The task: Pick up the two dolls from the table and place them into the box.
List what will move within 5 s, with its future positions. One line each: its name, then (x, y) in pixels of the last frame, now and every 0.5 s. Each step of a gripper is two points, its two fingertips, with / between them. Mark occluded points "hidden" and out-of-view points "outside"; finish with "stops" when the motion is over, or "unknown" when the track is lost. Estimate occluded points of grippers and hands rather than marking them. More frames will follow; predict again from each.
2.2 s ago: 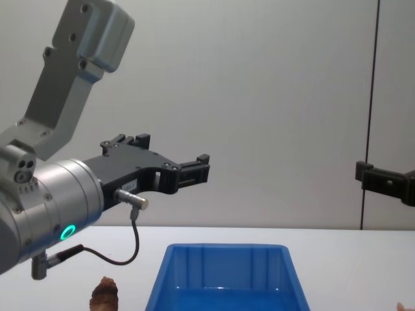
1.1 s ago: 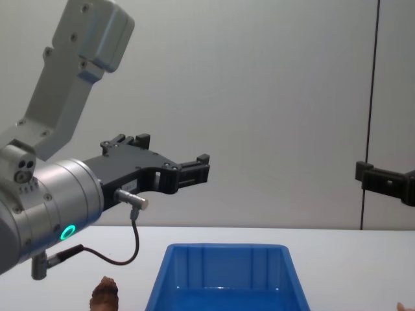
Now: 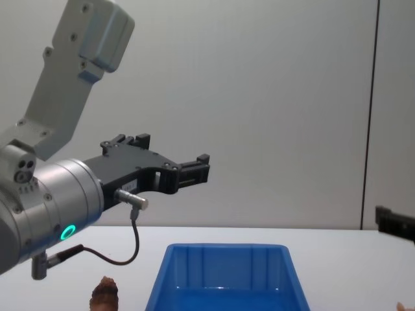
pink toy pig: (407, 308) (407, 308) (407, 308) (407, 308) (406, 307) (406, 305) (390, 273) (334, 237) (302, 260) (270, 282) (238, 305)
robot's right gripper: (378, 224)/outside (390, 274)/outside outside outside outside outside (378, 296)/(401, 290) (316, 259)/(337, 252) (258, 247)/(278, 241) (240, 261)/(283, 247) (270, 269)/(323, 253)

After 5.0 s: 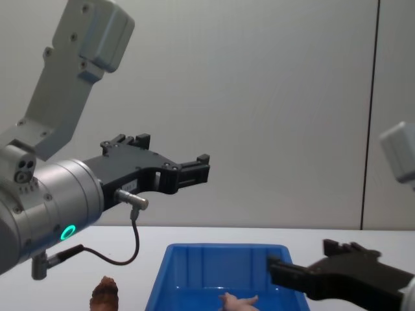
blue toy: hidden hidden hidden hidden hidden hidden (340, 296) (309, 263) (272, 281) hidden hidden
robot's right gripper: (270, 269)/(323, 253) (316, 290)/(372, 275) outside/(393, 305) outside outside outside (329, 307)/(340, 303) (297, 250)/(304, 248) (253, 247)/(265, 243) (244, 254)/(280, 244) (287, 246)/(340, 234)

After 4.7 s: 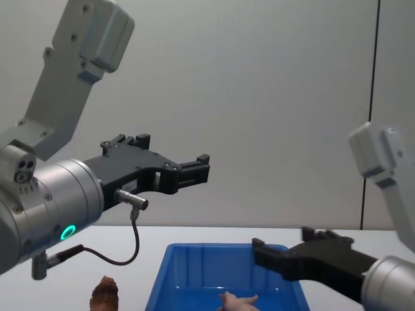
brown toy lion: (104, 298) (104, 298) (104, 298) (104, 298) (104, 298) (104, 298) (104, 298) (104, 298) (108, 283) (113, 265) (118, 247)
robot's left gripper: (146, 141)/(201, 161) (146, 141)/(201, 161) (139, 145)/(194, 164) (113, 172)/(168, 187) (91, 217)/(147, 230) (79, 256)/(134, 268) (70, 281)/(126, 292) (67, 300)/(122, 310) outside outside (100, 260)/(119, 262)
robot's right gripper: (254, 252)/(299, 240) (302, 243)/(357, 232) (323, 239)/(379, 229) (329, 238)/(386, 229) stops

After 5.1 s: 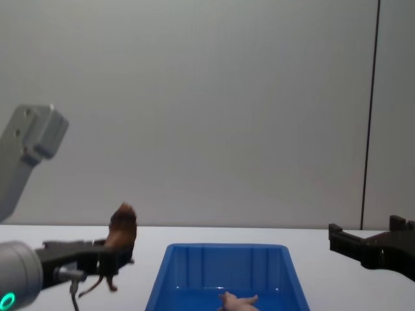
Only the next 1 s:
pink toy pig: (237, 304) (237, 304) (258, 299)
brown toy lion: (119, 243) (152, 201) (235, 308)
robot's left gripper: (105, 246)/(124, 249) (141, 203)/(159, 206) (180, 185)/(218, 192)

